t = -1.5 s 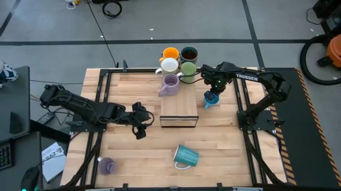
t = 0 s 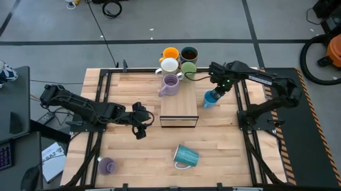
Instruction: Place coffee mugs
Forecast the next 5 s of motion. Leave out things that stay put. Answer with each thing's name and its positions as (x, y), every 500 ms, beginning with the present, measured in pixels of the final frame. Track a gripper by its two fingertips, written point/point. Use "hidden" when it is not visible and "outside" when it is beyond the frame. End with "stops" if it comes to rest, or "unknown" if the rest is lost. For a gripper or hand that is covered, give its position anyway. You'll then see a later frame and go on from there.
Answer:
blue mug: (210, 99) (210, 99) (210, 99) (210, 99) (210, 99) (210, 99) (210, 99) (210, 100) (211, 97) (210, 84) (203, 83)
robot's right gripper: (219, 94)/(221, 93) (224, 99)/(224, 96) (219, 99)/(219, 96) (214, 106)/(214, 103) (213, 106)/(213, 103) (213, 106)/(213, 103) (212, 106)/(212, 104) (212, 106)/(212, 105) (212, 103)/(212, 102) (212, 91)/(212, 90) (203, 91)/(203, 90)

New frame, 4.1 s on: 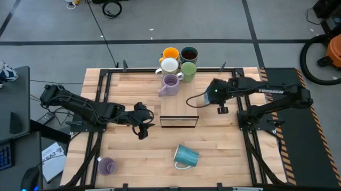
blue mug: (211, 96) (210, 81) (201, 84) (193, 88) (189, 88) stops
robot's right gripper: (213, 101)/(213, 100) (211, 89)/(211, 88) (200, 92)/(200, 91) (193, 95)/(193, 94) (191, 93)/(191, 93) (190, 93)/(190, 92) (190, 93)/(190, 92) (189, 93)/(189, 91) (186, 92)/(186, 90) stops

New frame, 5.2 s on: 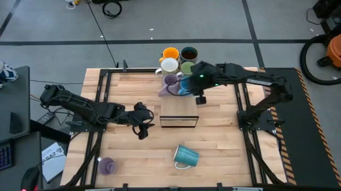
purple mug with white handle: (107, 166) (107, 166) (107, 166) (107, 166) hidden hidden hidden (121, 156) (134, 145) (143, 131) (144, 129)
robot's left gripper: (154, 119)/(155, 125) (153, 126)/(154, 132) (132, 141)/(133, 147) (115, 153)/(116, 159) (111, 155)/(112, 161) (113, 155)/(113, 162) (115, 157)/(114, 163) (120, 157)/(120, 158) (133, 141)/(134, 142) (139, 125)/(140, 126) (139, 124)/(140, 125)
robot's right gripper: (186, 92)/(186, 87) (202, 98)/(201, 93) (204, 103)/(203, 98) stops

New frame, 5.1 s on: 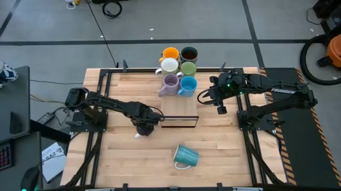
purple mug with white handle: (144, 129) (144, 129) (144, 129) (144, 129) (144, 129) (144, 129) hidden hidden (150, 135) (158, 123) (169, 106)
robot's left gripper: (139, 124)/(140, 125) (139, 123)/(141, 125) (137, 121)/(141, 125) (140, 124)/(144, 127) (147, 131)/(149, 136) (146, 132)/(148, 138) (146, 133)/(148, 138) (147, 135)/(148, 136) (147, 140)/(147, 141) (158, 139)/(158, 140) (169, 111)/(169, 112)

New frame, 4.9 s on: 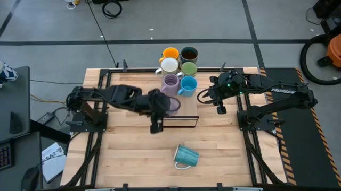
robot's left gripper: (168, 114)/(168, 115) (171, 106)/(171, 107) (173, 110)/(173, 111) (171, 111)/(171, 113) (171, 110)/(171, 113) (171, 109)/(172, 115) (171, 109)/(172, 114) (171, 109)/(172, 114) (171, 108)/(172, 113) (173, 106)/(174, 111) (171, 104)/(172, 109)

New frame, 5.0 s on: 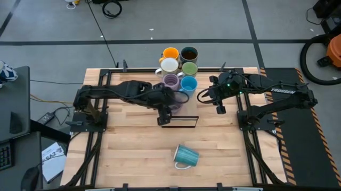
robot's left gripper: (171, 104)/(172, 109) (164, 118)/(164, 124) (160, 143)/(161, 149) (164, 151)/(164, 157) (166, 156)/(167, 161) (172, 154)/(172, 158) (175, 154)/(176, 158) (179, 151)/(179, 155) (179, 150)/(180, 154) stops
robot's right gripper: (203, 102)/(202, 98) (203, 102)/(202, 98) (203, 102)/(202, 98) (203, 110)/(203, 106) (204, 115)/(203, 111) stops

